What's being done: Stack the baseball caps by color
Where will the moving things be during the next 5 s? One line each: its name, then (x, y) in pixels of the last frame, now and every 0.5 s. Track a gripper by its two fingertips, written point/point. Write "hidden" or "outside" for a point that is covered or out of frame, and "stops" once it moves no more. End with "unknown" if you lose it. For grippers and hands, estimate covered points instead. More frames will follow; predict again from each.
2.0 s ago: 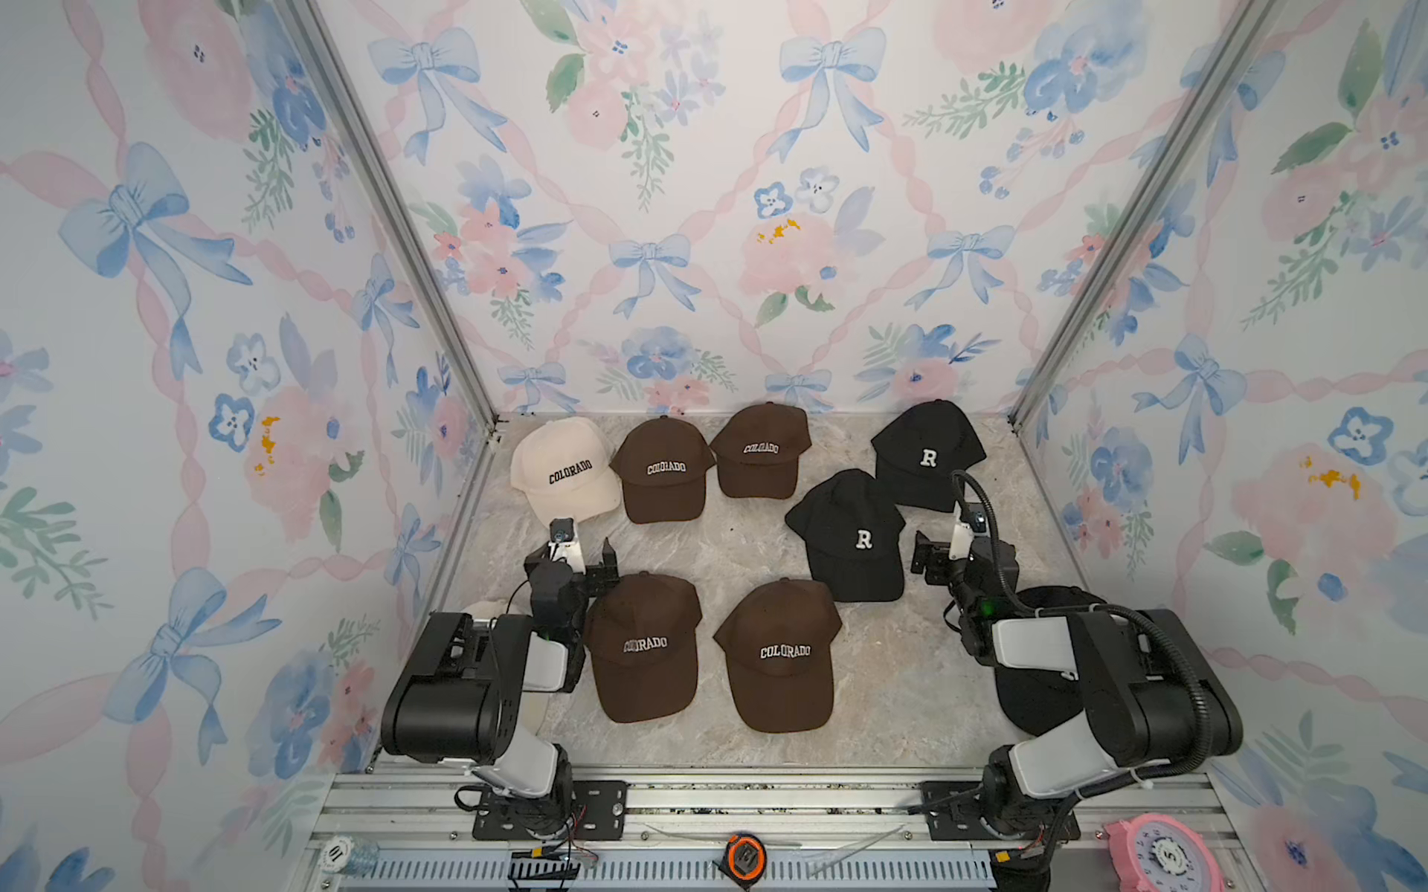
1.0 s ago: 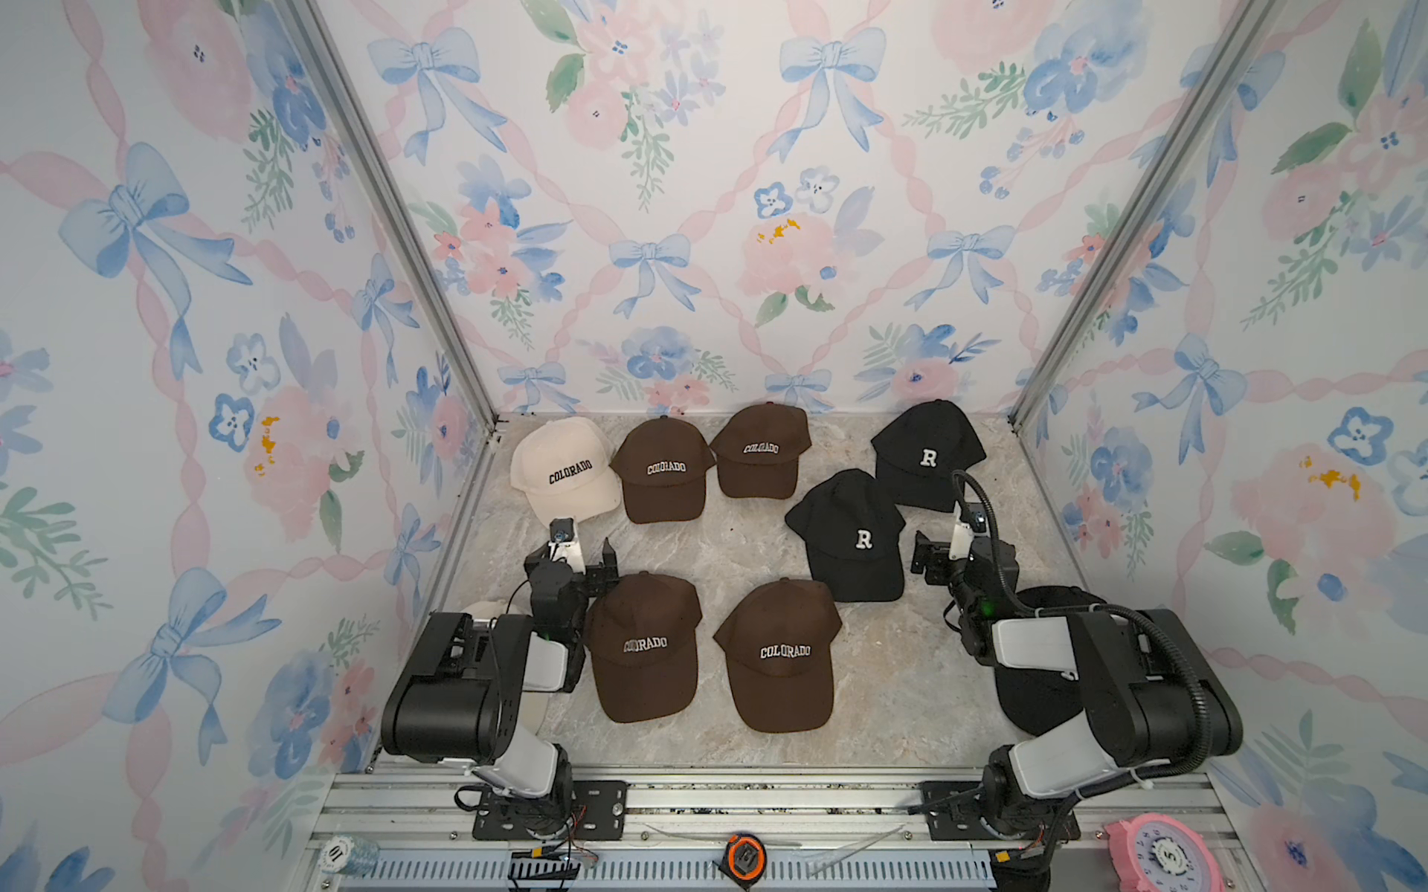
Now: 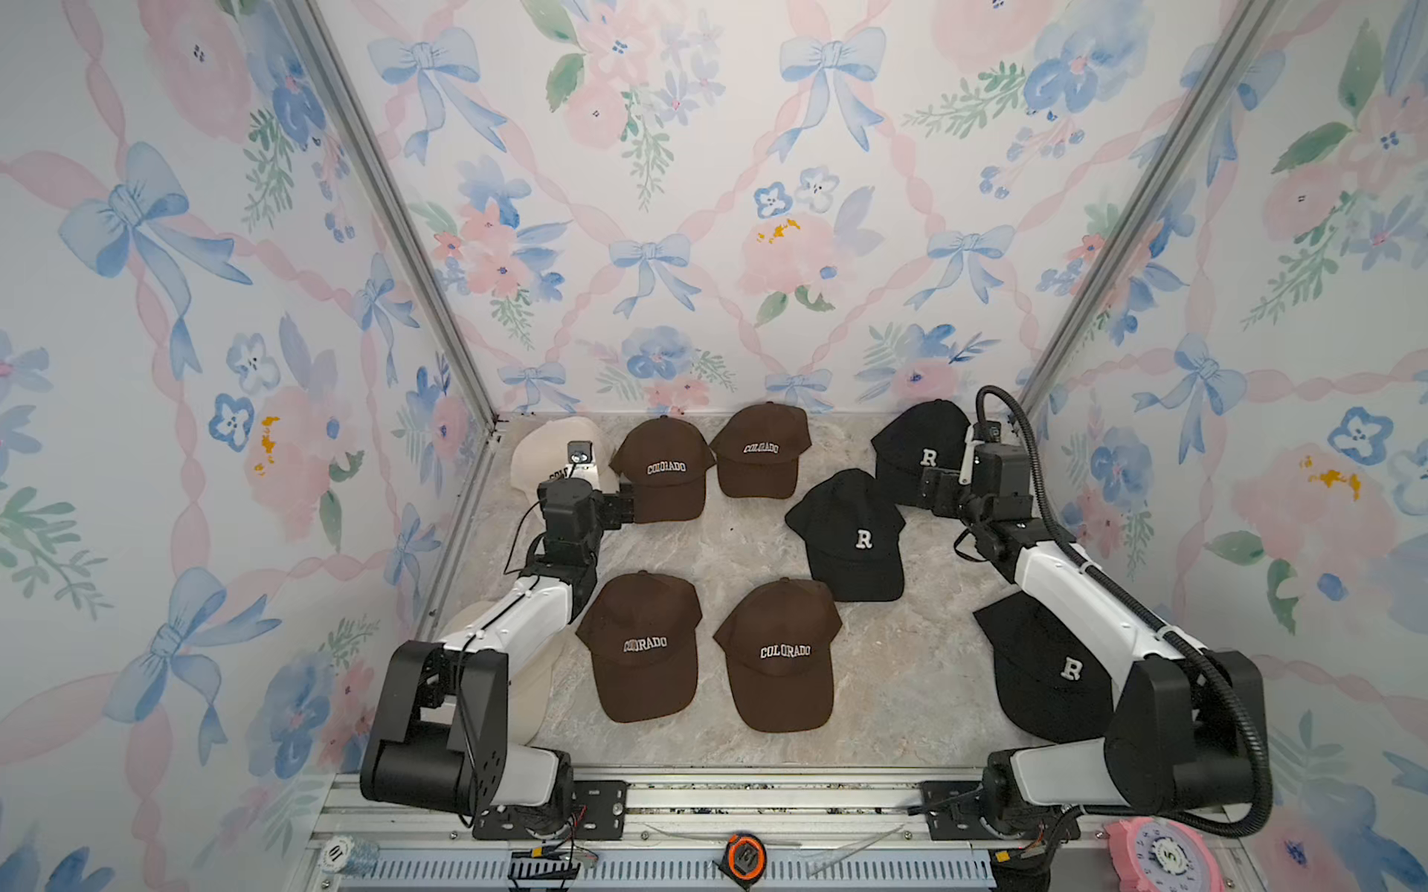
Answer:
black cap with white R: (850, 535) (850, 535) (850, 535) (850, 535) (849, 535) (862, 523) (891, 494) (915, 463) stops
robot's left gripper: (567, 477)/(623, 478) (630, 466)/(688, 479) (645, 476)/(703, 492) (646, 481)/(704, 497) (653, 483)/(709, 499) (658, 471)/(714, 487) (668, 450)/(724, 466) (703, 432)/(756, 450) (727, 414)/(780, 432) (739, 407)/(789, 425) (741, 404)/(792, 423)
robot's right gripper: (924, 476)/(981, 483) (883, 474)/(942, 477) (848, 505)/(885, 503) (841, 512)/(869, 511) (850, 511)/(867, 511) (858, 505)/(865, 505) (891, 469)/(899, 470) (928, 435)/(936, 436) (929, 428)/(937, 429) (933, 429)/(942, 430) (929, 440)/(938, 441)

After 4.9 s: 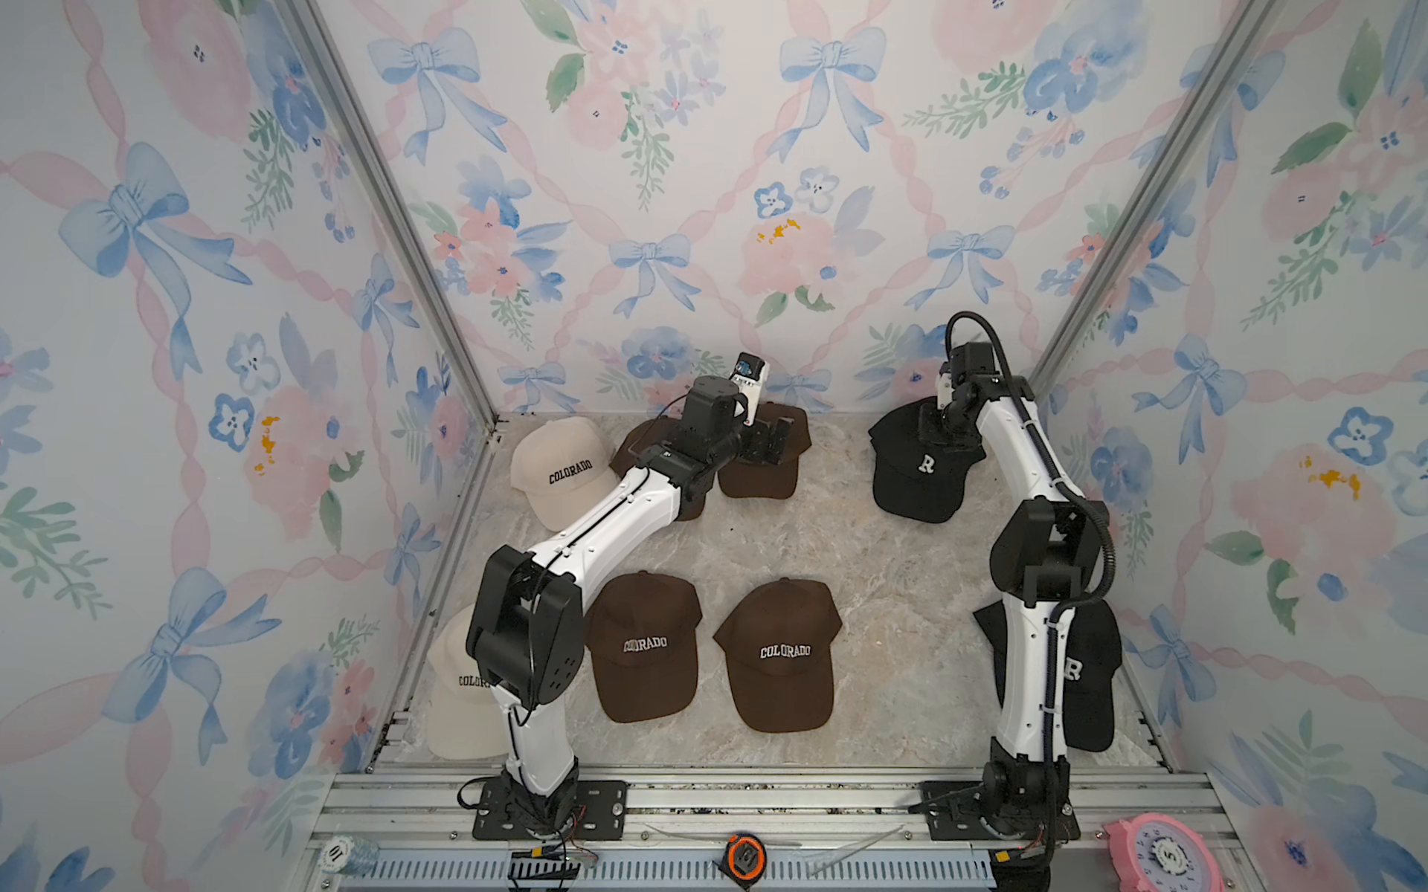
black cap with white letter: (1049, 665) (1049, 665) (1049, 665) (1049, 665) (1049, 665) (1049, 665) (1049, 665) (1049, 665) (1049, 665) (1047, 656) (1037, 637)
robot's left gripper: (741, 405)/(792, 423) (741, 404)/(792, 422) (742, 405)/(792, 423) (745, 415)/(797, 433) (731, 422)/(785, 440) (747, 456)/(800, 481) (773, 487)/(825, 521) (785, 511)/(836, 552) (792, 510)/(842, 550) (801, 503)/(852, 543) (804, 503)/(855, 542)
robot's right gripper: (928, 438)/(936, 438) (930, 448)/(945, 450) (925, 454)/(943, 456) (922, 461)/(946, 464) (925, 442)/(972, 449) (967, 480)/(1025, 491) (1012, 559)/(1075, 585) (1043, 618)/(1104, 658) (1047, 628)/(1100, 668) (1039, 624)/(1075, 650) (1050, 624)/(1056, 628)

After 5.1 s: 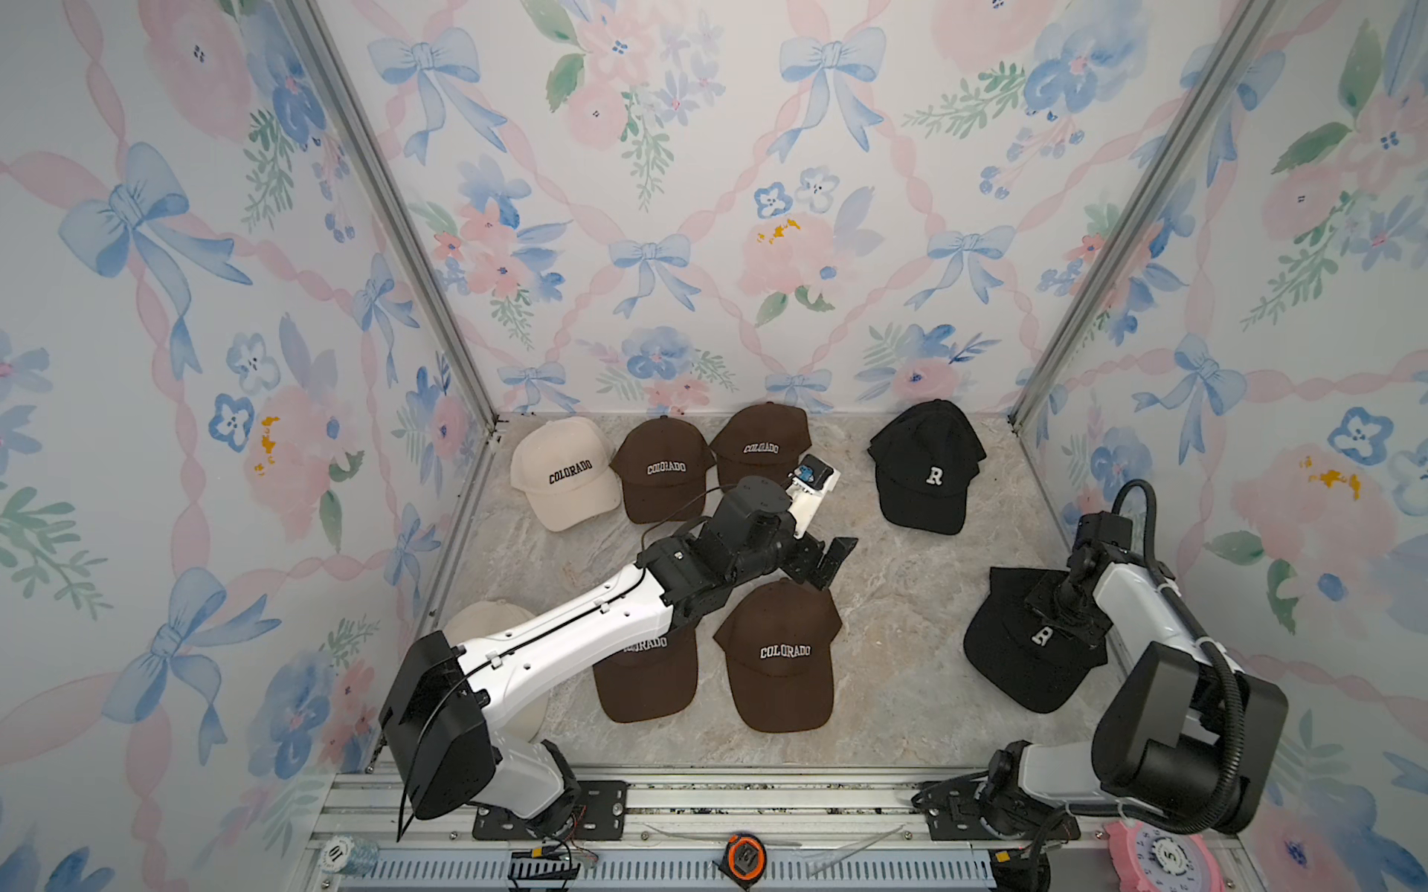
black cap with white letter: (1035, 633) (1012, 606) (950, 579) (928, 582) (928, 582) (928, 582) (926, 580) (939, 534) (927, 487) (930, 471) (926, 471)
robot's left gripper: (804, 503)/(854, 542) (796, 506)/(846, 545) (770, 510)/(822, 547) (756, 504)/(810, 538) (758, 503)/(811, 537) (761, 502)/(814, 536) (760, 501)/(813, 534) (760, 495)/(813, 526) (769, 472)/(820, 503) (773, 449)/(823, 477) (774, 437)/(822, 464)
robot's right gripper: (1050, 624)/(1054, 626) (1030, 591)/(1034, 593) (947, 563)/(953, 563) (932, 570)/(952, 572) (937, 566)/(949, 568) (937, 565)/(952, 566) (937, 570)/(944, 570) (950, 527)/(953, 527) (939, 480)/(943, 480) stops

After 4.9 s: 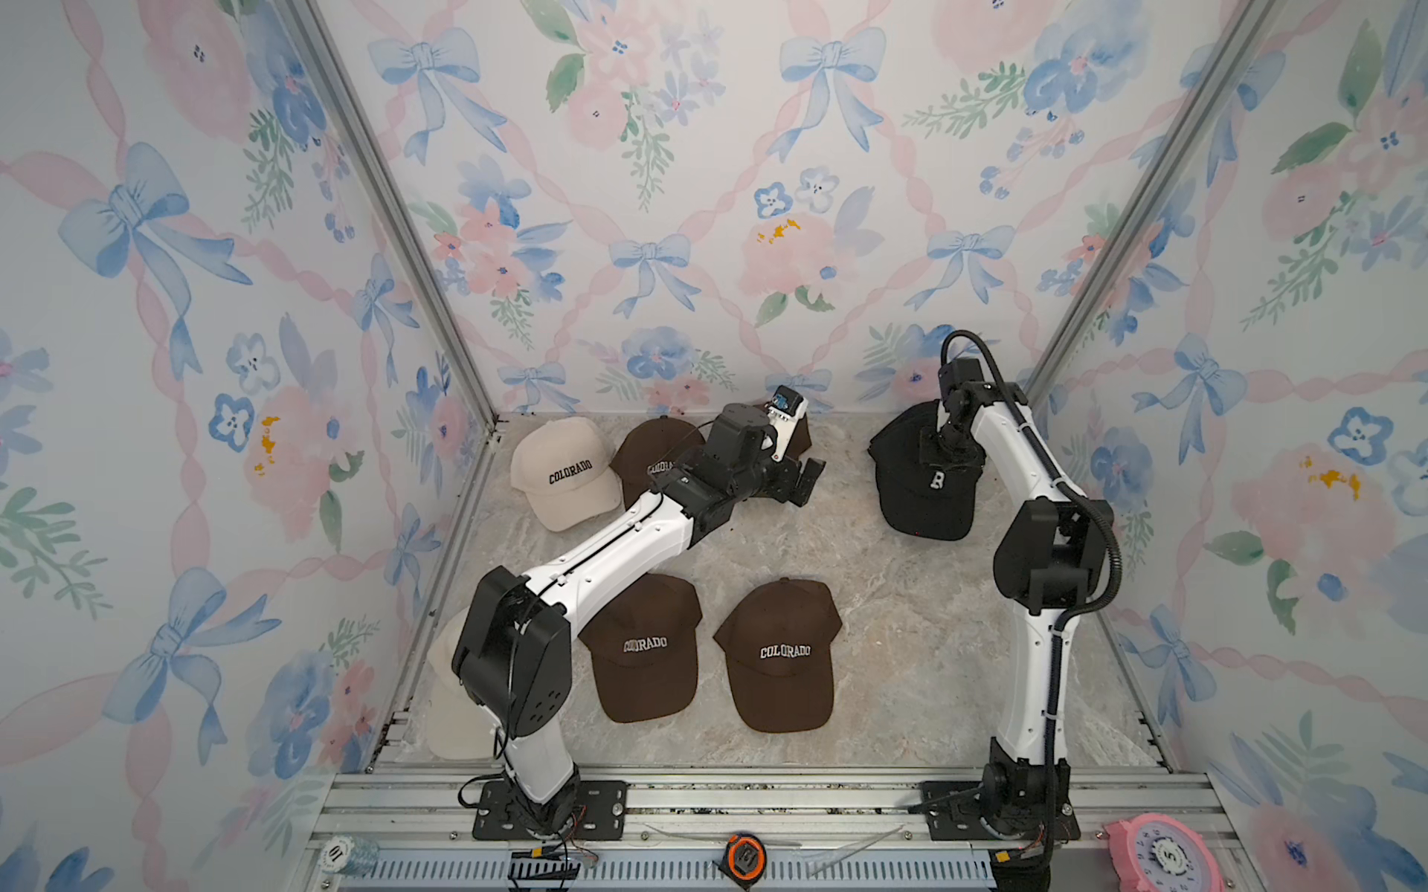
robot's left gripper: (774, 438)/(823, 465) (770, 437)/(819, 463) (767, 444)/(816, 469) (747, 456)/(798, 482) (722, 497)/(775, 523) (689, 537)/(743, 562) (682, 539)/(738, 560) (671, 498)/(728, 512) (682, 471)/(735, 482) (707, 438)/(758, 447) (740, 439)/(783, 444)
robot's right gripper: (937, 468)/(943, 468) (929, 476)/(944, 477) (921, 469)/(955, 473) (950, 423)/(992, 430) (944, 475)/(992, 483) (906, 520)/(952, 526) (874, 501)/(919, 506) (816, 437)/(856, 440) (770, 442)/(808, 443) (786, 454)/(826, 455) (875, 433)/(922, 438)

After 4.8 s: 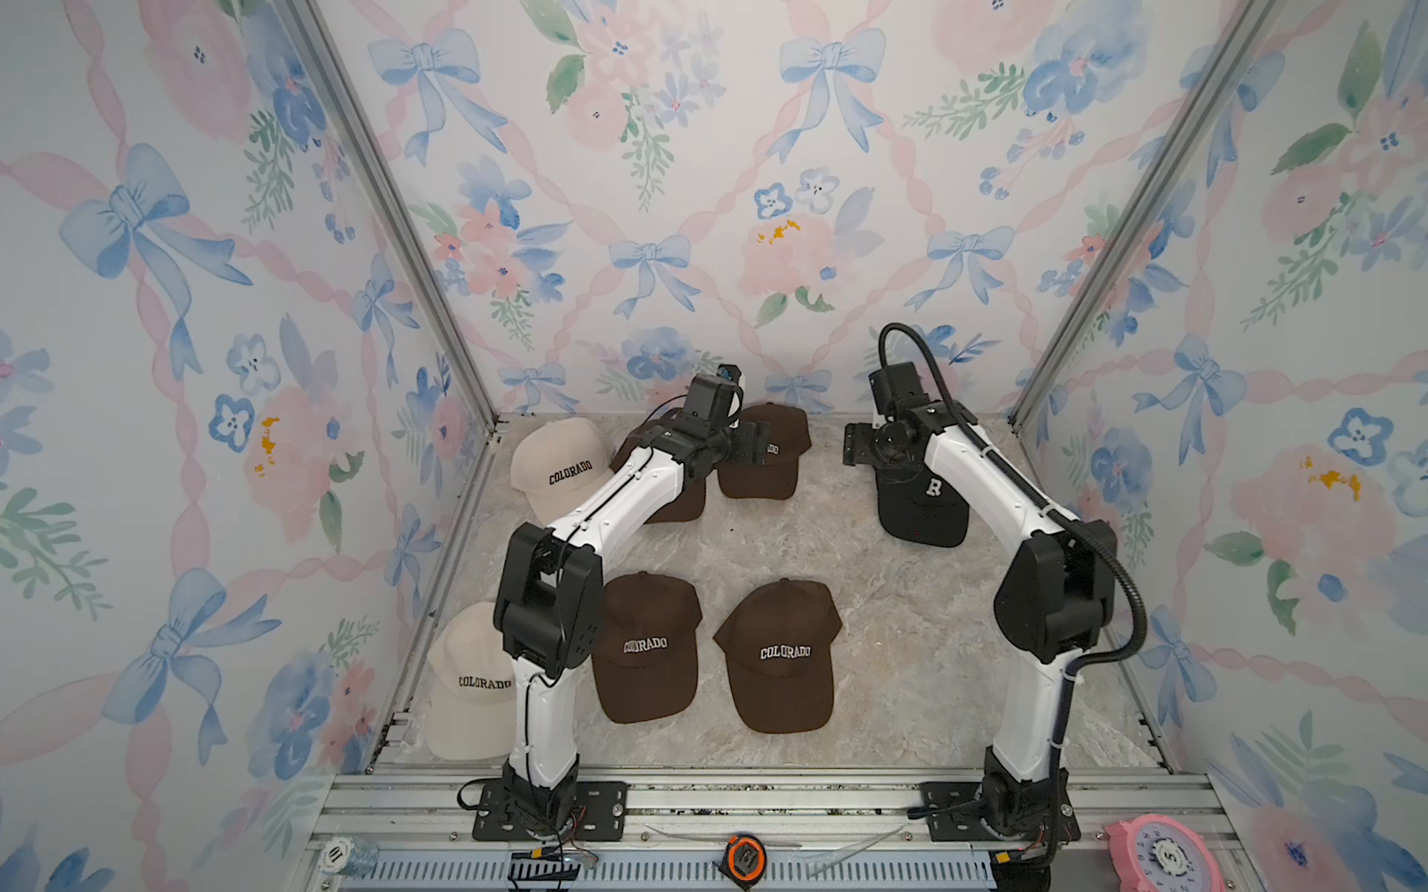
brown Colorado cap: (761, 450) (761, 450) (761, 450) (761, 450) (767, 447) (779, 454) (792, 466) stops
robot's left gripper: (725, 433)/(770, 438) (749, 445)/(790, 449) (753, 447)/(787, 449) (753, 447)/(784, 449) (766, 443)/(778, 443) (790, 453)/(790, 453) (799, 464)/(799, 464) (790, 474)/(818, 472) (749, 445)/(805, 442) (648, 510)/(709, 507) (632, 561)/(691, 563)
robot's right gripper: (847, 451)/(891, 454) (881, 437)/(930, 442) (905, 441)/(956, 448) (928, 446)/(981, 453) (944, 453)/(999, 460) (960, 469)/(1017, 478) (973, 494)/(1031, 505) (982, 513)/(1041, 526) (908, 532)/(961, 536) (816, 578)/(864, 575) (776, 625)/(815, 621)

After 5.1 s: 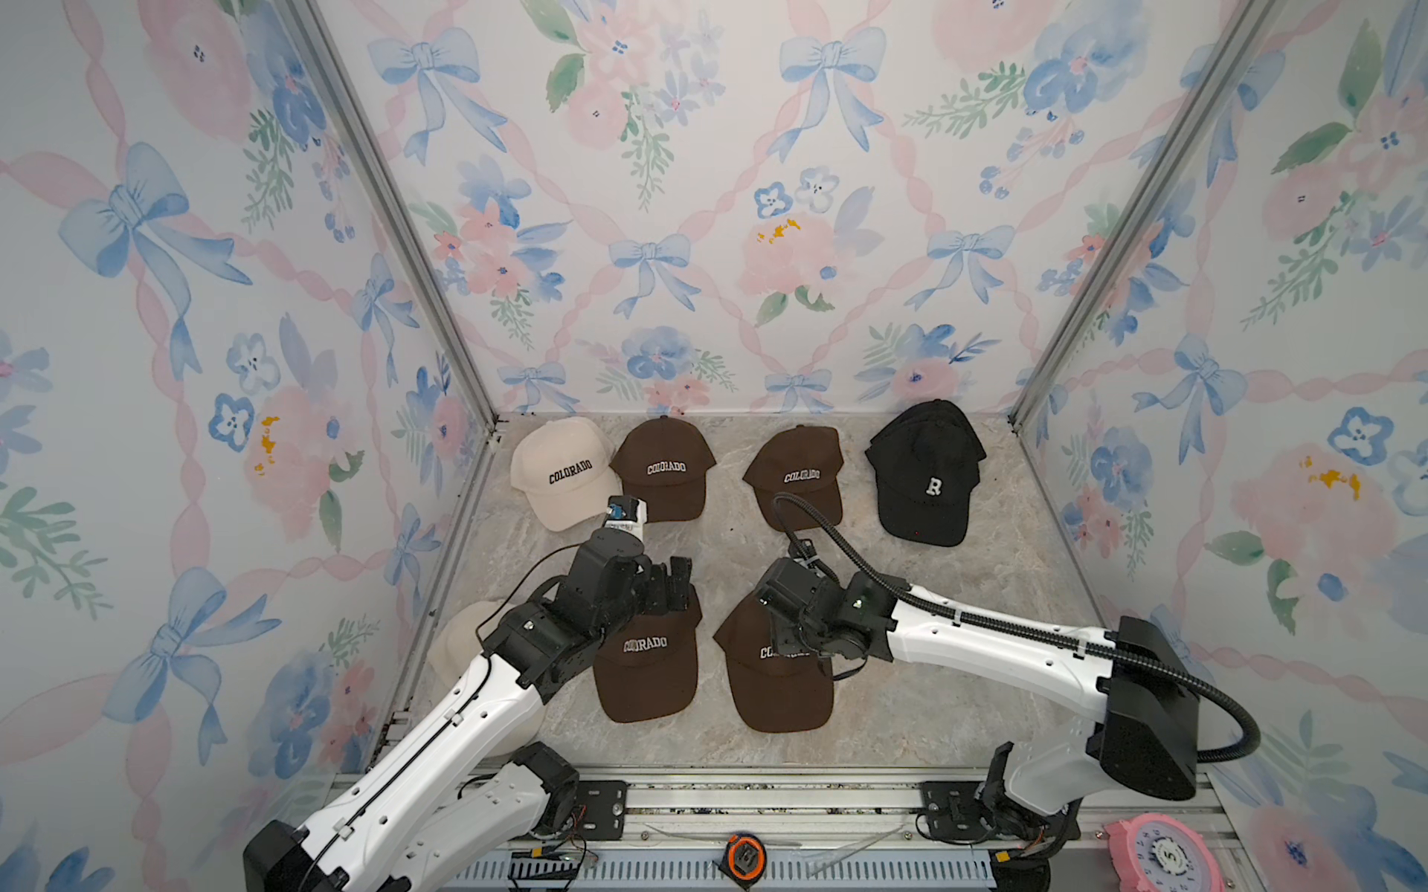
brown Colorado cap: (779, 653) (777, 653) (776, 653) (782, 646) (803, 574) (813, 508) (804, 488) stops
robot's left gripper: (631, 561)/(690, 563) (625, 561)/(685, 562) (624, 564)/(683, 566) (622, 564)/(681, 565) (631, 533)/(691, 533) (648, 494)/(706, 494) (655, 469)/(712, 468) (661, 457)/(716, 456) (660, 455)/(715, 454) (660, 455)/(715, 454) (648, 465)/(704, 461)
robot's right gripper: (774, 628)/(812, 624) (777, 634)/(803, 632) (784, 636)/(790, 635) (791, 633)/(793, 633) (815, 554)/(817, 553) (825, 488)/(827, 488) (816, 472)/(818, 472) (809, 470)/(811, 470) (810, 482)/(818, 482) (802, 482)/(831, 482) (817, 453)/(854, 455)

